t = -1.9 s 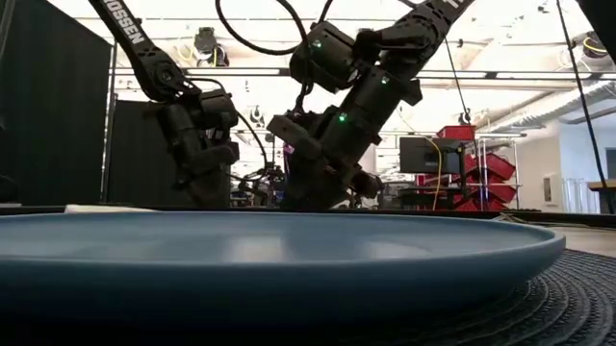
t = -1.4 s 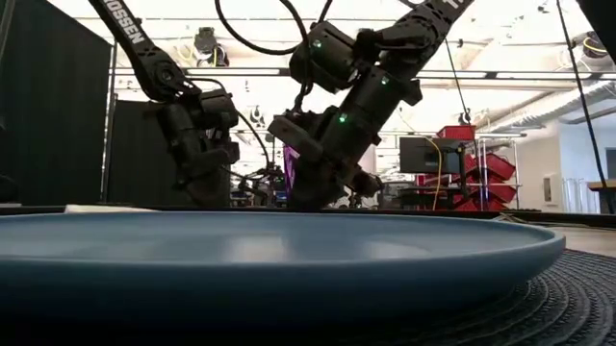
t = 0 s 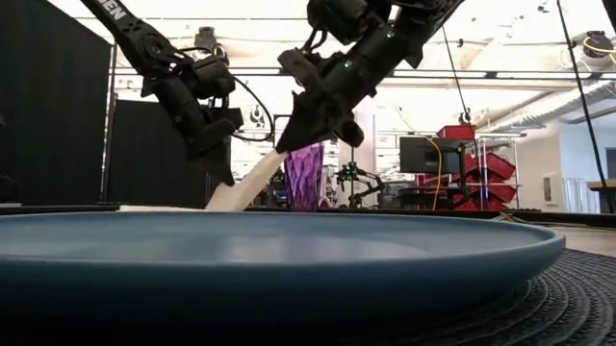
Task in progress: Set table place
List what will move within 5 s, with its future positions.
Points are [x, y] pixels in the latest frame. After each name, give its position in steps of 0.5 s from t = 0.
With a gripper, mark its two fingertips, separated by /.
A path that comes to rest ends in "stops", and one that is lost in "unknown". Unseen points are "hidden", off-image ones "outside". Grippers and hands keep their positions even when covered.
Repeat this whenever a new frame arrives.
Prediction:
white cloth napkin: [212, 194] [210, 190] [202, 184] [186, 187] [162, 187] [138, 191] [120, 199] [117, 200] [115, 201] stops
left gripper: [229, 186]/[233, 185] [219, 180]/[224, 179] [192, 179]/[198, 179] [167, 180]/[173, 179] [146, 181]/[152, 180] [141, 182]/[147, 181] [135, 183]/[141, 183] [123, 184]/[128, 183] [111, 184]/[116, 183] [117, 169]/[124, 169] [128, 154]/[136, 155]
right gripper: [275, 150]/[279, 153] [267, 142]/[271, 145] [237, 127]/[241, 131] [187, 139]/[191, 142] [144, 136]/[149, 140] [137, 131]/[147, 140] [150, 142]/[166, 157] [178, 162]/[193, 175] [205, 182]/[219, 193] [220, 188]/[233, 197] [228, 181]/[241, 190]

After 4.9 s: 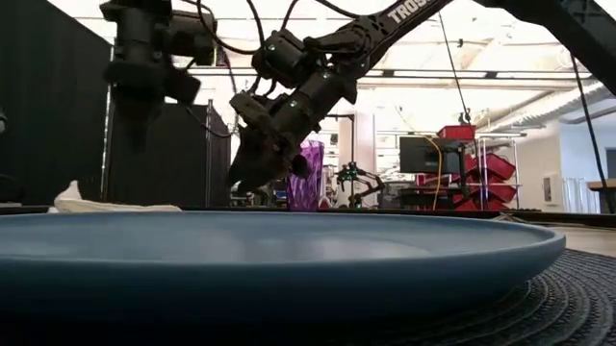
white cloth napkin: [112, 204] [112, 204] [112, 204] [103, 206] [97, 208] [94, 208] [77, 208] [40, 209] [20, 212] [14, 212] [9, 213]
left gripper: [133, 149]/[141, 150] [109, 175]/[119, 175] [86, 202]/[97, 200] [70, 204]/[83, 203] [69, 206]/[81, 205] [94, 206]/[104, 205] [96, 208]/[107, 207] [47, 209]/[56, 207] [0, 208]/[3, 205] [0, 203]/[1, 200] [0, 198]/[0, 195]
right gripper: [225, 185]/[238, 194] [240, 166]/[252, 176] [255, 147]/[267, 158] [275, 106]/[285, 118] [291, 81]/[300, 93] [302, 81]/[311, 93] [316, 70]/[323, 83] [325, 50]/[330, 64] stops

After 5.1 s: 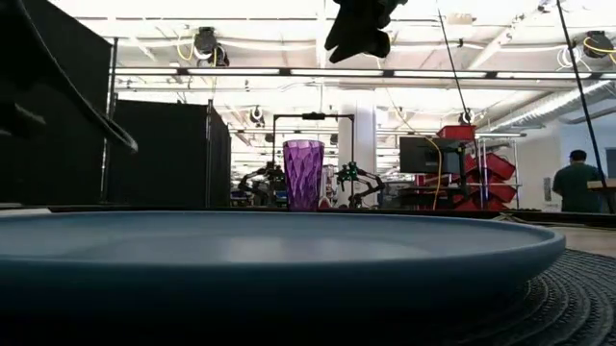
left gripper: [0, 197]/[0, 194] [89, 87]/[102, 84] [298, 26]/[307, 22] [329, 47]/[340, 39] [356, 85]/[368, 77] [383, 109]/[393, 98] [422, 146]/[431, 134] [436, 176]/[445, 168] [419, 199]/[432, 189] [409, 214]/[423, 207] [399, 218]/[414, 213]
right gripper: [325, 49]/[331, 62] [354, 31]/[359, 46] [407, 29]/[407, 46] [424, 113]/[432, 129] [450, 117]/[481, 130] [461, 85]/[499, 106] [461, 76]/[501, 100] [459, 74]/[498, 98] [451, 58]/[487, 84] [432, 25]/[462, 54] [434, 32]/[465, 60]

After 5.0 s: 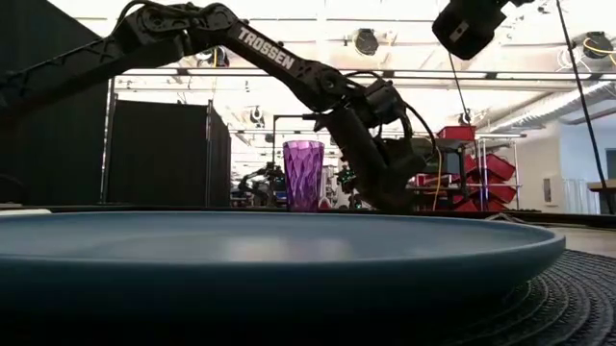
metal fork: [443, 222] [409, 220] [389, 219] [389, 219] [389, 219] [389, 219] [389, 219] [380, 219] [349, 197] [317, 122] [259, 77]
left gripper: [399, 218]/[414, 213] [362, 219]/[372, 216] [381, 180]/[386, 176] [383, 195]/[387, 191] [381, 199]/[385, 195] [373, 212]/[381, 209] [369, 219]/[377, 217] [365, 218]/[371, 217] [340, 197]/[345, 196] [314, 123]/[319, 121] [258, 77]/[263, 75]
right gripper: [434, 32]/[465, 60] [437, 37]/[470, 63] [437, 37]/[470, 63] [437, 37]/[470, 63] [437, 37]/[470, 63] [437, 37]/[470, 63] [437, 37]/[470, 63] [437, 37]/[470, 63] [437, 31]/[470, 58] [439, 23]/[471, 50] [440, 21]/[472, 48]

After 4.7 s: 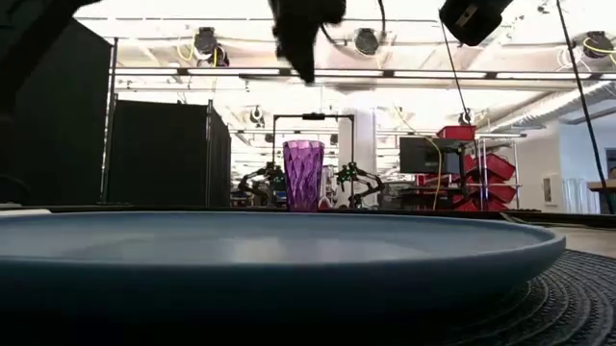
metal fork: [306, 81] [227, 75] [149, 68] [60, 85] [19, 111] [15, 121] [17, 126] hidden hidden hidden hidden
left gripper: [307, 83]/[312, 81] [226, 73]/[231, 71] [144, 63]/[150, 62] [28, 75]/[35, 73] outside outside outside outside outside outside outside
right gripper: [441, 19]/[472, 46] [440, 22]/[472, 49] [439, 24]/[472, 52] [442, 30]/[475, 57] [444, 33]/[476, 59] [447, 32]/[479, 58] [449, 30]/[482, 56] [449, 29]/[482, 56] [452, 32]/[485, 59] [456, 30]/[492, 57] [458, 27]/[495, 54]

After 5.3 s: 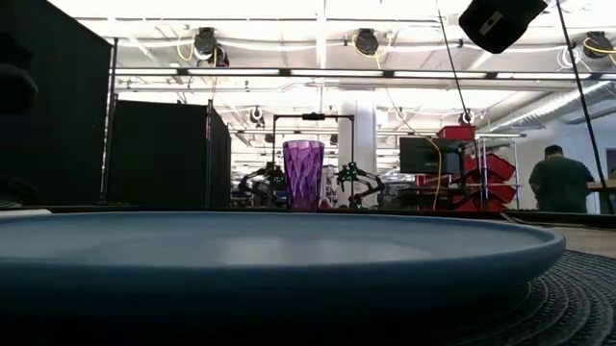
left gripper: [0, 197]/[0, 195] [0, 220]/[0, 217] [0, 221]/[0, 216] [0, 214]/[0, 208] [23, 142]/[36, 138] [192, 89]/[203, 87] [216, 42]/[232, 38] [199, 28]/[214, 24] [191, 23]/[201, 20] [282, 30]/[292, 24] [294, 39]/[298, 28]
right gripper: [460, 25]/[497, 53] [460, 25]/[497, 53] [459, 24]/[495, 52] [458, 24]/[495, 52] [454, 16]/[485, 46] [422, 27]/[431, 38] [402, 100]/[407, 105] [444, 144]/[450, 147] [497, 176]/[504, 177] stops

